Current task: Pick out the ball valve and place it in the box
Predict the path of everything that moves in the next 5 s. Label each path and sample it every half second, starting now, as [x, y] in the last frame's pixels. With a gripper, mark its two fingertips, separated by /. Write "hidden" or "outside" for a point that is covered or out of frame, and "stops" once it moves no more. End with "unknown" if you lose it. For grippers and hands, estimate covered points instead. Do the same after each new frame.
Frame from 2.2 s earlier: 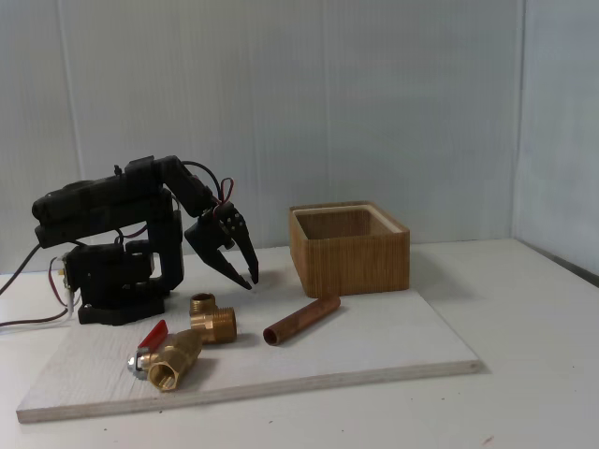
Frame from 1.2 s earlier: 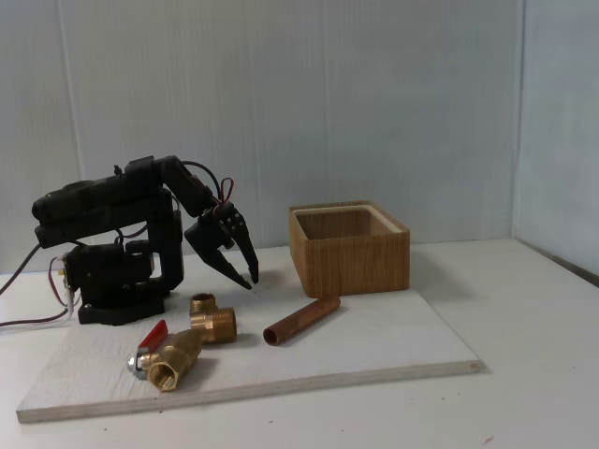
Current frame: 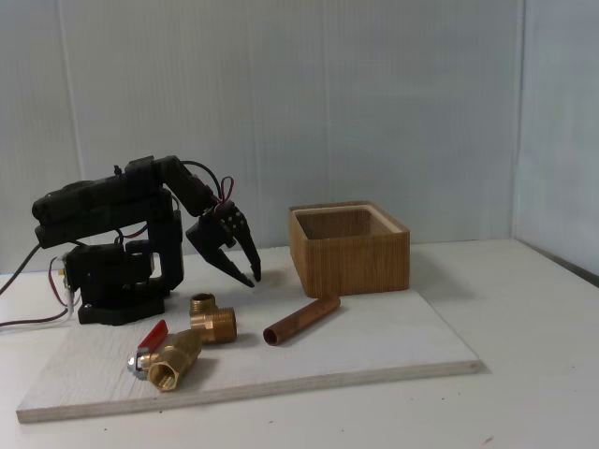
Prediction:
gripper: [256, 287]/[256, 286] [273, 235]/[273, 235] [266, 166]/[266, 166] [256, 124]/[256, 124] [269, 146]/[269, 146] [235, 175]/[235, 175] [181, 230]/[181, 230] [154, 250]/[154, 250] [167, 279]/[167, 279] [167, 287]/[183, 277] [146, 300]/[160, 287]

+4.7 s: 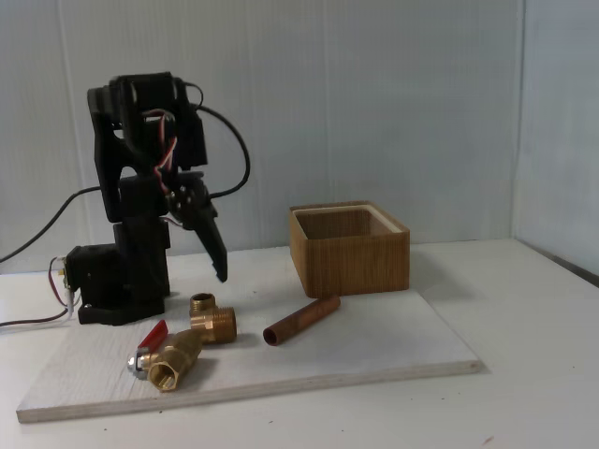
gripper: [163, 293]/[179, 281] [138, 309]/[155, 296] [140, 327]/[156, 314] [151, 352]/[165, 332] [152, 353]/[166, 333] [157, 355]/[170, 335] [158, 363]/[172, 344] [159, 369]/[173, 350] [161, 386]/[175, 364] [161, 386]/[175, 365] [163, 386]/[169, 377]

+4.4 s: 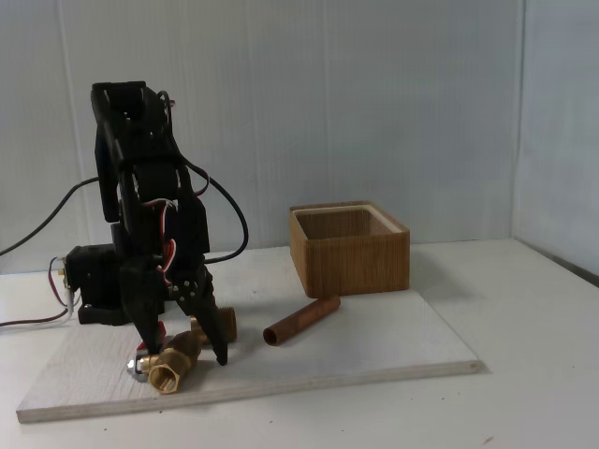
brass ball valve with red handle: [168, 360] [163, 352] [158, 345] [153, 337] [123, 362] [117, 365] stops
gripper: [161, 386]/[175, 365] [163, 386]/[169, 377] [163, 385]/[168, 375] [164, 326]/[166, 323] [166, 314]/[167, 312] [168, 309]/[169, 308] [156, 288]/[157, 287] [148, 290]/[151, 288] [87, 312]/[91, 311] [72, 296]/[75, 296] [83, 299]/[86, 299]

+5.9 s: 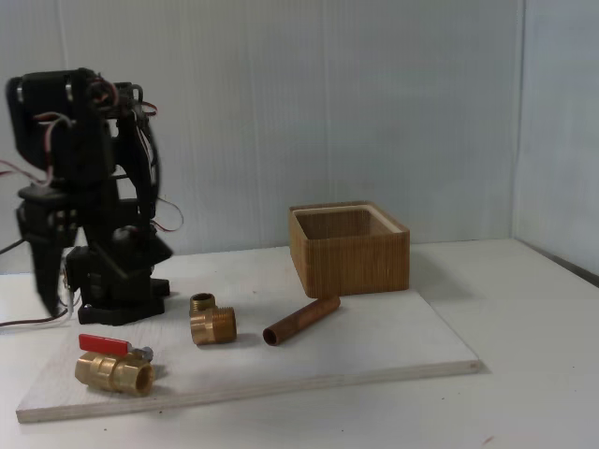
gripper: [67, 305]/[85, 313] [64, 314]/[77, 326] [84, 339]/[109, 355] [103, 341]/[133, 360] [108, 358]/[139, 380] [109, 375]/[140, 398] [108, 340]/[138, 362] [123, 339]/[157, 361] [118, 351]/[149, 380] [120, 367]/[151, 395] [121, 381]/[149, 407]

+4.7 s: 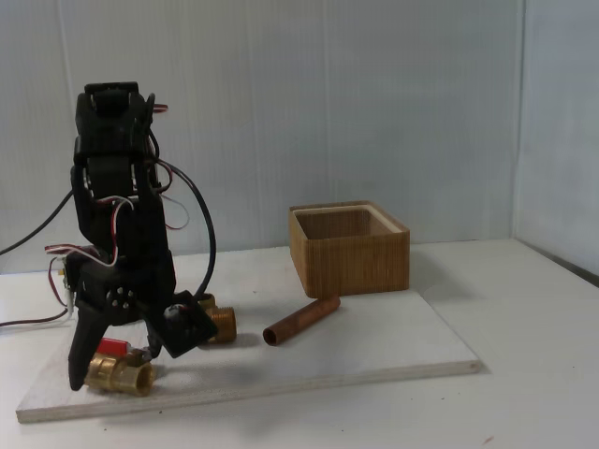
brass ball valve with red handle: [114, 367] [114, 367] [113, 369] [111, 371] [110, 373] [109, 374] [108, 375] [107, 355] [107, 326] [110, 308] [114, 289]
gripper: [120, 370]/[149, 396] [118, 383]/[144, 409] [114, 385]/[135, 406] [112, 391]/[132, 410] [110, 392]/[130, 412] [109, 393]/[128, 412] [109, 393]/[128, 412] [109, 385]/[130, 403] [107, 336]/[128, 346] [123, 325]/[147, 331] [122, 311]/[153, 313]

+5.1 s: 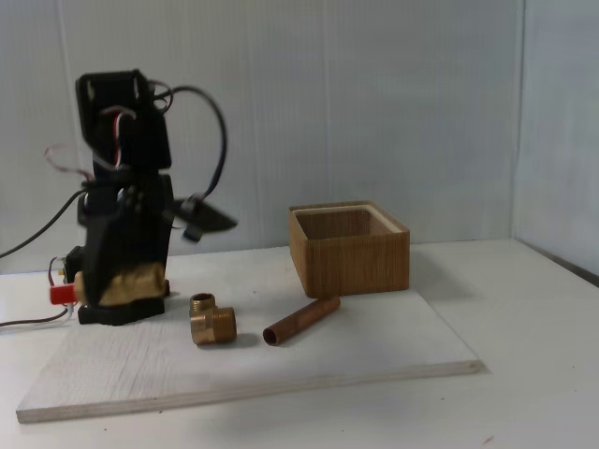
brass ball valve with red handle: [114, 285] [210, 224] [234, 156] [234, 124] [267, 147] [295, 153] [316, 161] [333, 172] [335, 186] [326, 186] [330, 200]
gripper: [126, 301]/[166, 298] [220, 240]/[267, 229] [245, 173]/[267, 171] [230, 149]/[249, 150] [258, 174]/[266, 170] [286, 173]/[292, 167] [292, 195]/[296, 188] [322, 198]/[325, 191] [318, 203]/[322, 196] [313, 199]/[321, 191] [317, 214]/[322, 207]

